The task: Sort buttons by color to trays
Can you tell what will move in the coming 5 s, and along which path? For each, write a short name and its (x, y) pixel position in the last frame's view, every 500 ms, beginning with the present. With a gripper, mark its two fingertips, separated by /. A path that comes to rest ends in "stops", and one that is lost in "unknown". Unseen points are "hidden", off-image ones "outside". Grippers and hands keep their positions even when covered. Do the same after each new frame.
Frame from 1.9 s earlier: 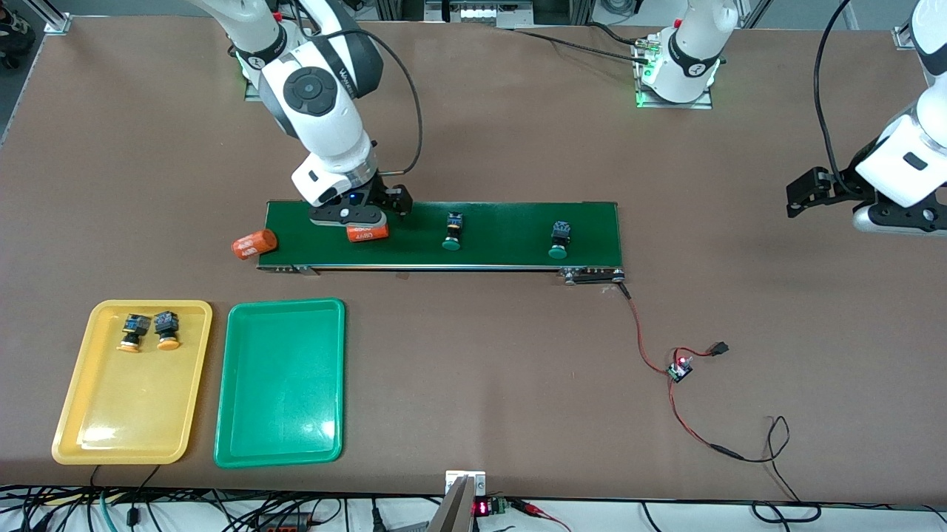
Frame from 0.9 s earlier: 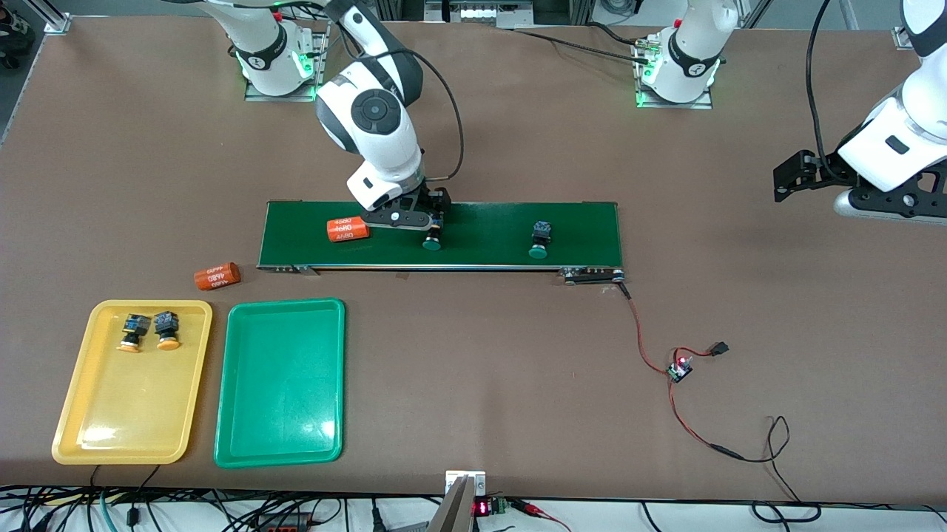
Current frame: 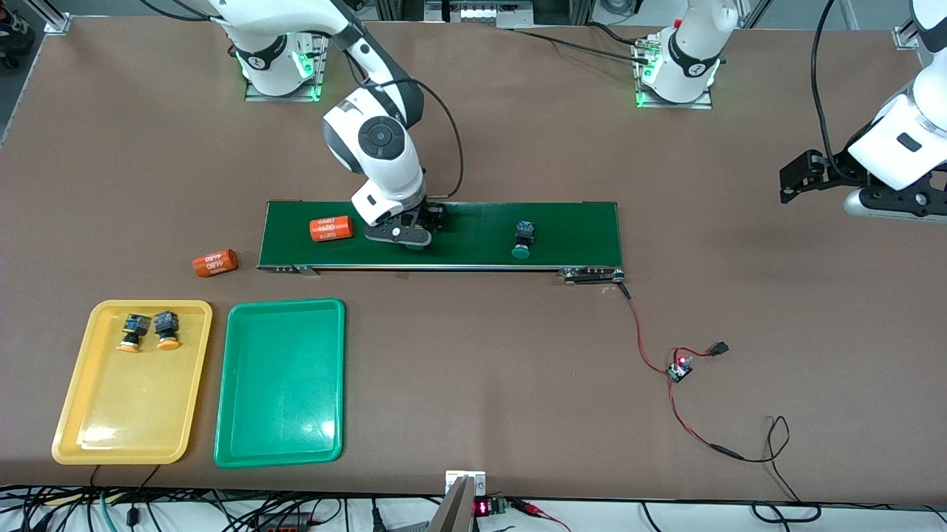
orange cylinder: (331, 229) (321, 229) (312, 228) (303, 228) (294, 228) (284, 228) (277, 228) hidden hidden (240, 273) (240, 273)
green push button: (417, 232) hidden hidden hidden hidden hidden hidden hidden (257, 340) stops
green push button: (522, 239) (514, 239) (503, 239) (494, 239) (485, 239) (475, 239) (466, 239) (455, 239) (445, 239) (435, 239) (425, 239)
robot's right gripper: (397, 224)/(435, 229) (400, 238)/(414, 240) (350, 266)/(365, 267) (263, 307)/(280, 305) (228, 331)/(243, 329) (235, 337)/(250, 335) (240, 336)/(259, 336) (243, 322)/(276, 323) (300, 256)/(341, 261) (356, 225)/(396, 234) (378, 221)/(419, 224)

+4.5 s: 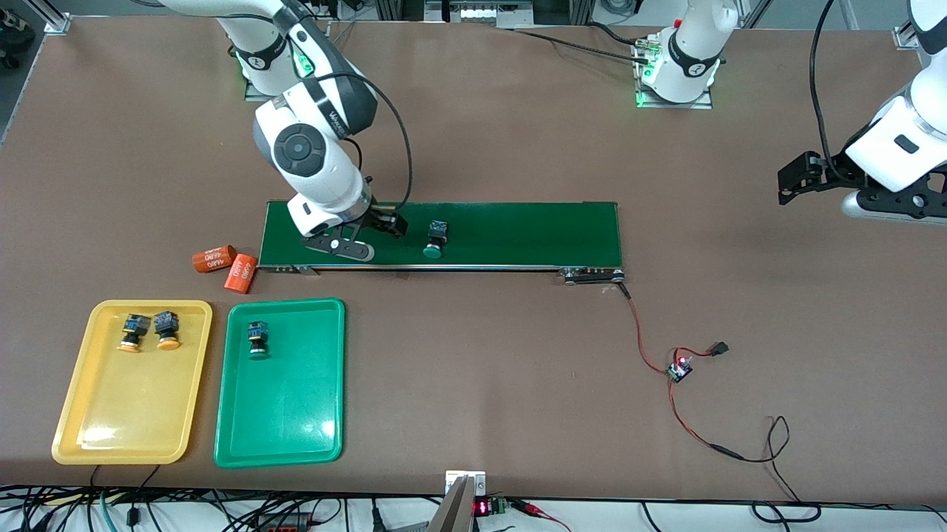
green push button: (435, 239) (425, 239) (416, 239) hidden hidden hidden hidden hidden hidden (289, 347) (289, 348)
robot's right gripper: (356, 225)/(395, 235) (378, 221)/(419, 224) (382, 226)/(422, 228) (386, 231)/(425, 232) (393, 240)/(410, 241) (369, 256)/(387, 256) (296, 300)/(315, 297) (275, 332)/(293, 328) (275, 344)/(295, 340) (248, 353)/(292, 345) (165, 300)/(213, 298)

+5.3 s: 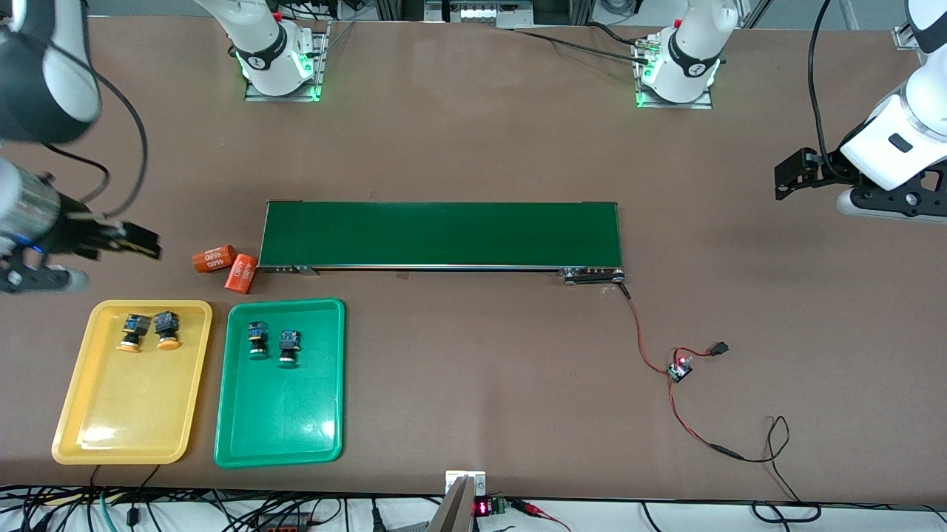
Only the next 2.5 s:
robot's right gripper: (102, 256)/(158, 256) (35, 189)/(100, 191) (68, 201)/(128, 200) (86, 205)/(146, 201) (82, 199)/(141, 196) (74, 180)/(133, 179)

